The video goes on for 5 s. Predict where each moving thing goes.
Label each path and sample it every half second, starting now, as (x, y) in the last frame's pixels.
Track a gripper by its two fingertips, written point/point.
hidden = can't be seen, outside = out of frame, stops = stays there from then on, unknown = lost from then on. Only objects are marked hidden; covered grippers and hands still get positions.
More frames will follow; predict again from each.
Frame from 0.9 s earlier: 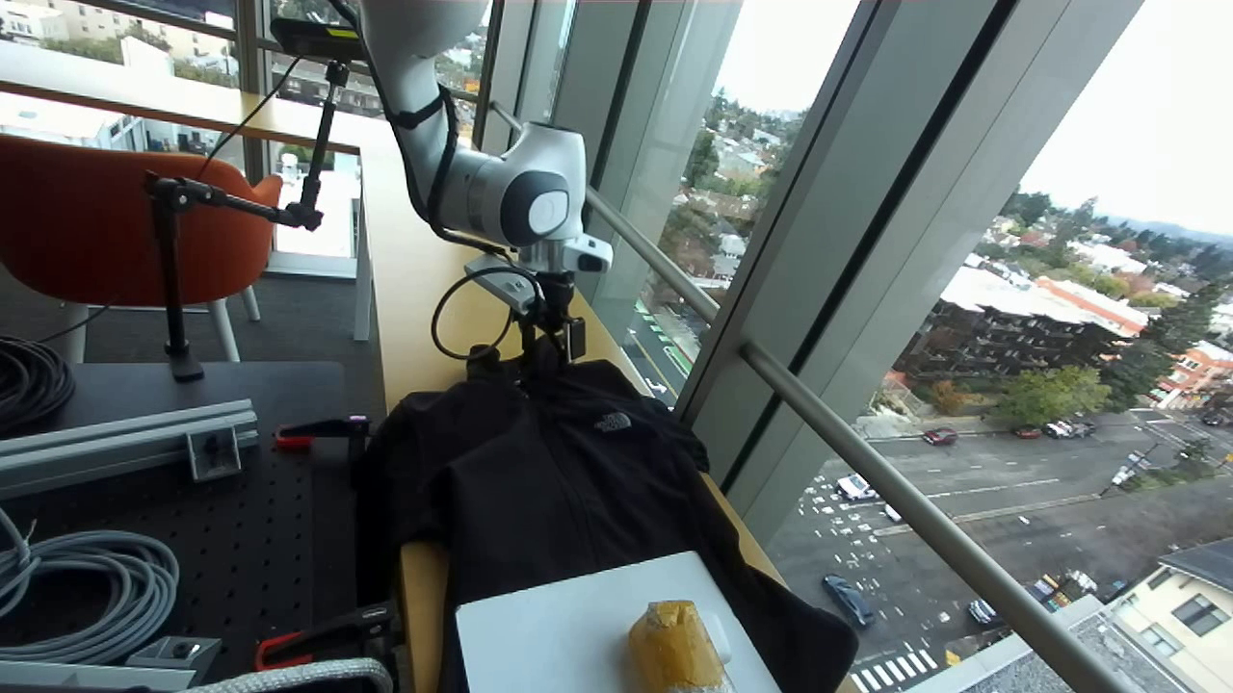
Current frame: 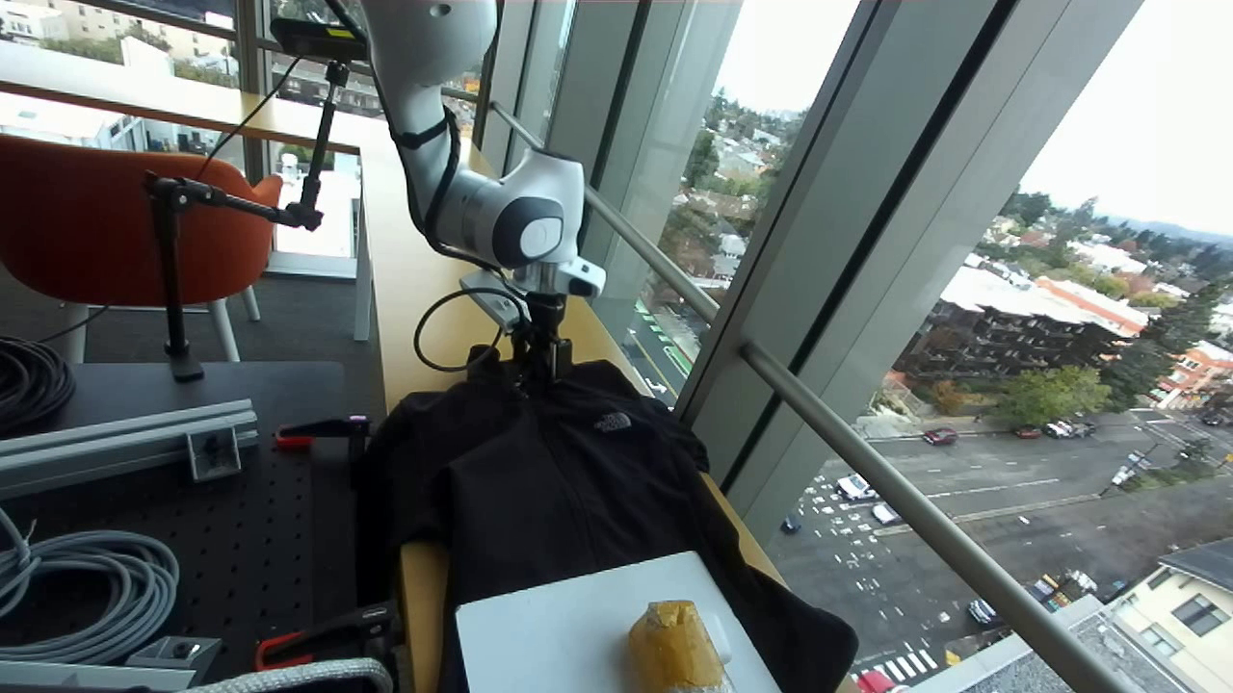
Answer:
gripper: (550, 392)/(521, 365) (543, 394)/(518, 370) (536, 394)/(516, 375) (528, 396)/(522, 390) (521, 388)/(519, 386) (529, 371)/(527, 369) (518, 355)/(516, 353) (513, 345)/(510, 343) (529, 325)/(510, 313) (517, 315)/(483, 293) (504, 318)/(466, 289)

